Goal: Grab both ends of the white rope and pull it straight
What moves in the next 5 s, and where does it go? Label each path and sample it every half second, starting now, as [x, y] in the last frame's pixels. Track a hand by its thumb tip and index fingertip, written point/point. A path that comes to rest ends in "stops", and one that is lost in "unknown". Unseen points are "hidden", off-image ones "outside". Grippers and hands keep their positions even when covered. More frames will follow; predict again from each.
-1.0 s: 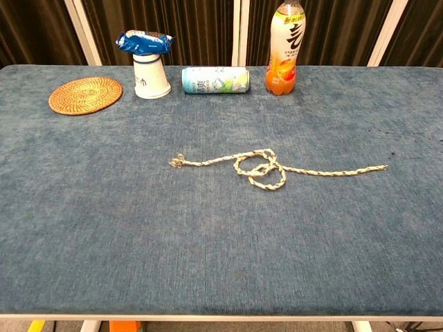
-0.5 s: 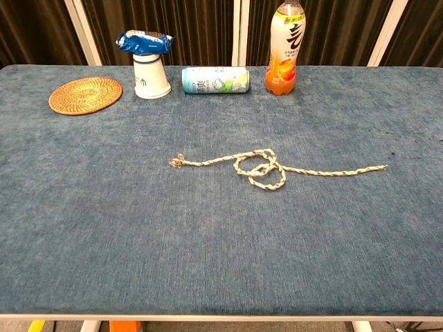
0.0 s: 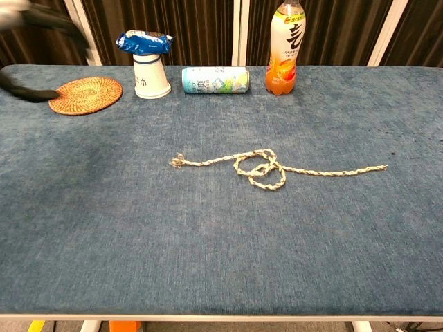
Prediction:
white braided rope: [270, 167] [270, 167] [270, 167] [270, 167] [270, 167] [270, 167] [264, 166] [264, 166] [264, 166] [263, 166] [259, 160]
left robot hand: [57, 95]/[89, 58] [184, 128]/[198, 115] [193, 155]/[203, 144] [197, 169]/[204, 160] [201, 168]/[204, 162] [201, 165]/[202, 160] [178, 158]/[180, 153] [174, 160]/[176, 154] [176, 162]/[177, 156] [175, 162]/[176, 156] [135, 144]/[138, 137]
right robot hand: outside outside outside outside outside outside [438, 143]/[415, 116] [368, 165]/[355, 151] [359, 176]/[352, 169] [356, 175]/[350, 170] [387, 147]/[381, 142]

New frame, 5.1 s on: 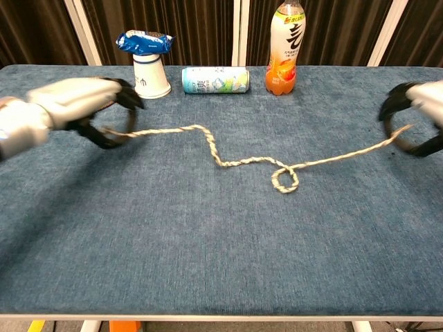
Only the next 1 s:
white braided rope: [258, 158] [246, 148] [243, 155]
left robot hand: [125, 139]/[129, 132] [61, 132]/[63, 126] [47, 142]/[50, 136]
right robot hand: [395, 140]/[389, 136] [436, 136]/[432, 131] [434, 155]/[429, 150]

